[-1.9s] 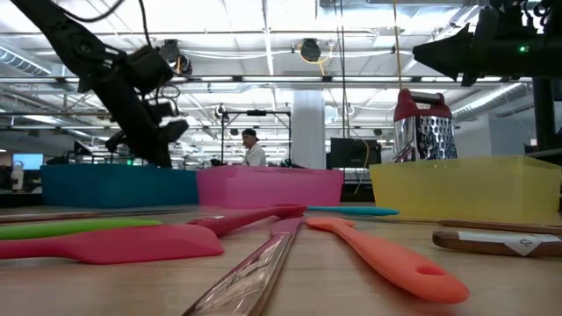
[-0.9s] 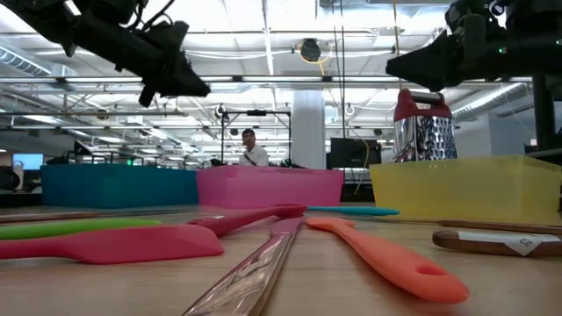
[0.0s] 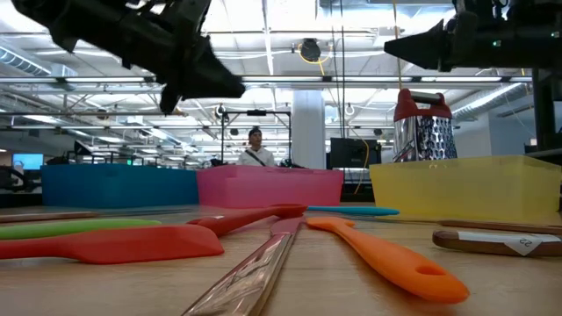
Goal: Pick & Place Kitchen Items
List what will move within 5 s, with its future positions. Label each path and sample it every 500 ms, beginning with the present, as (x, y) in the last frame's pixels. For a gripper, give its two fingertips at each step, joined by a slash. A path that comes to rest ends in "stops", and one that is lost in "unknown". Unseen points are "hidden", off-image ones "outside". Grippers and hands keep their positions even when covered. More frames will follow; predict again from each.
red silicone spoon: (243, 219) (243, 219) (243, 219) (243, 219) (243, 219) (244, 219) (236, 214) (210, 148) (184, 113) (164, 108) (149, 103)
robot's left gripper: (244, 91)/(246, 87) (282, 98)/(285, 94) (271, 126)/(275, 121) (263, 146)/(276, 133) (270, 189)/(284, 186) (260, 226)/(273, 226) (256, 225)/(260, 225) (238, 150)/(241, 150) (206, 119)/(209, 119) (183, 114)/(185, 115) (162, 112)/(164, 113)
robot's right gripper: (386, 45)/(386, 48) (383, 58)/(384, 61) (383, 59)/(384, 63) (382, 74)/(383, 80) (382, 75)/(383, 81) (382, 78)/(383, 83) stops

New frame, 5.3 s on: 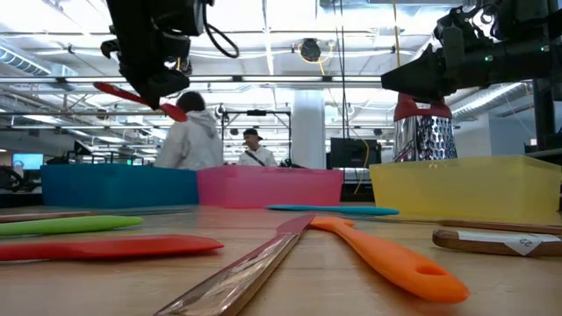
red silicone spoon: (140, 100) (126, 131) (128, 158) hidden hidden hidden hidden hidden hidden hidden hidden
robot's left gripper: (153, 108)/(155, 110) (137, 137)/(139, 139) (153, 176)/(155, 177) (163, 188)/(166, 188) (164, 187)/(169, 188) (165, 185)/(174, 186) (165, 185)/(174, 185) (169, 176)/(178, 176) (179, 130)/(188, 127) (178, 125)/(187, 122) (178, 125)/(187, 122)
robot's right gripper: (382, 79)/(383, 85) (382, 78)/(383, 84) (382, 79)/(383, 85) (382, 79)/(383, 85) (382, 79)/(383, 85) (382, 78)/(383, 84) (393, 55)/(388, 67) (408, 19)/(397, 34) (396, 17)/(381, 39) (460, 14)/(427, 54) outside/(512, 99)

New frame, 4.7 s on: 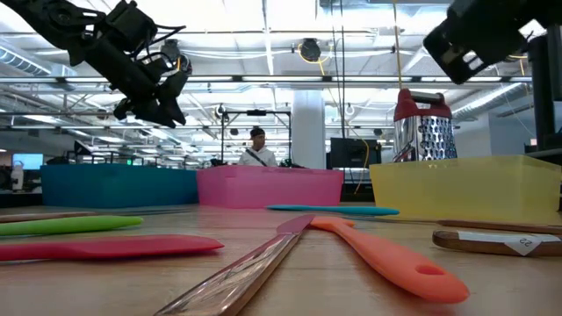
wooden spoon with white label: (518, 243) (518, 243) (518, 243) (515, 240) (518, 248) (479, 209) (439, 169) (400, 129) (386, 126) (375, 122) (373, 118)
robot's left gripper: (178, 125)/(187, 122) (178, 125)/(187, 122) (178, 125)/(187, 122) (178, 125)/(187, 122) (194, 119)/(201, 113) (223, 53)/(220, 40) (233, 50)/(225, 34) (269, 52)/(262, 35) (318, 73)/(316, 61) (325, 96)/(323, 87) (317, 113)/(315, 106)
robot's right gripper: outside/(445, 40) outside outside outside outside outside/(558, 235) (435, 129)/(431, 132) (367, 132)/(366, 133) (346, 126)/(345, 128) (344, 124)/(344, 125) (336, 112)/(336, 114)

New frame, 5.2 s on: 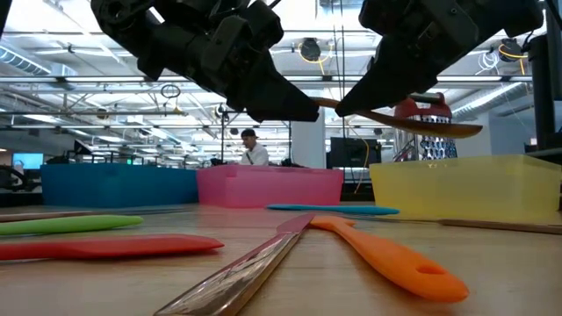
wooden spoon with white label: (372, 116) (368, 115) (364, 114) (362, 114) (358, 116) (327, 104) (252, 106) (178, 107) (132, 144) (146, 147) hidden
robot's left gripper: (318, 114)/(316, 107) (320, 108)/(319, 101) (320, 108)/(319, 102) (320, 106)/(319, 104) (319, 109)/(319, 106) (300, 98)/(301, 96) (234, 86)/(236, 86) (164, 97)/(167, 97) (121, 133)/(124, 134) (142, 145)/(145, 145) (139, 173)/(142, 174)
robot's right gripper: (336, 112)/(335, 114) (330, 111)/(330, 113) (328, 112)/(328, 114) (327, 112)/(327, 113) (323, 105)/(323, 109) (342, 45)/(341, 55) (358, 45)/(355, 54) stops

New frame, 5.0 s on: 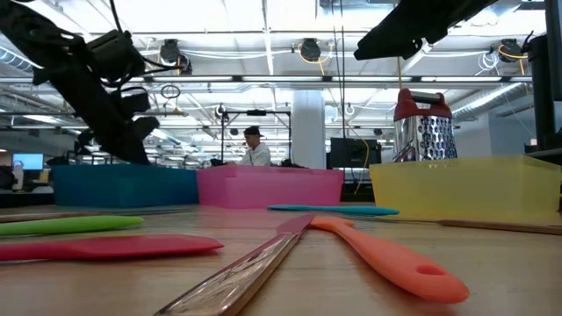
robot's left gripper: (139, 173)/(142, 174) (127, 179)/(133, 180) (150, 161)/(156, 160) (187, 113)/(188, 112) (201, 51)/(201, 51) (208, 74)/(208, 72) (215, 83)/(216, 80) (211, 100)/(211, 97) (207, 108)/(207, 105) (213, 92)/(214, 83) (182, 100)/(183, 93)
robot's right gripper: (358, 48)/(356, 57) (358, 48)/(356, 57) (358, 48)/(356, 57) (359, 48)/(356, 57) (359, 48)/(356, 57) (362, 60)/(360, 68) (370, 81)/(367, 87) (370, 81)/(367, 87) (370, 81)/(367, 87) (368, 78)/(366, 85) (364, 70)/(362, 78)

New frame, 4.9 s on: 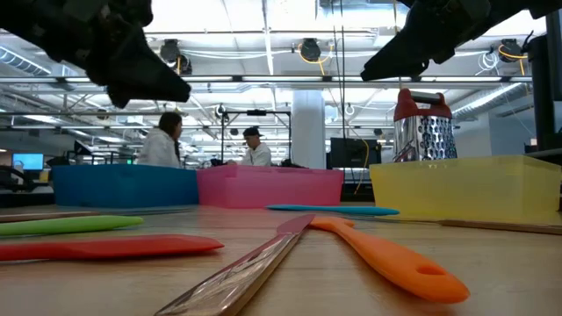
wooden-handled knife: (93, 214) (93, 214) (93, 214) (93, 214) (93, 214) (97, 210) (102, 205) (156, 185) (225, 157) (257, 152) (271, 162)
robot's left gripper: (191, 95)/(191, 88) (140, 144)/(139, 141) (112, 187)/(108, 185) (93, 225)/(94, 228) (93, 236)/(94, 237) (104, 229)/(105, 229) (137, 213)/(138, 213) (199, 183)/(201, 183) (252, 143)/(255, 142) (285, 138)/(287, 137) (288, 158)/(290, 158)
robot's right gripper: (364, 70)/(362, 78) (364, 71)/(362, 79) (364, 71)/(362, 79) (364, 71)/(362, 79) (364, 71)/(362, 78) (358, 58)/(356, 67) stops

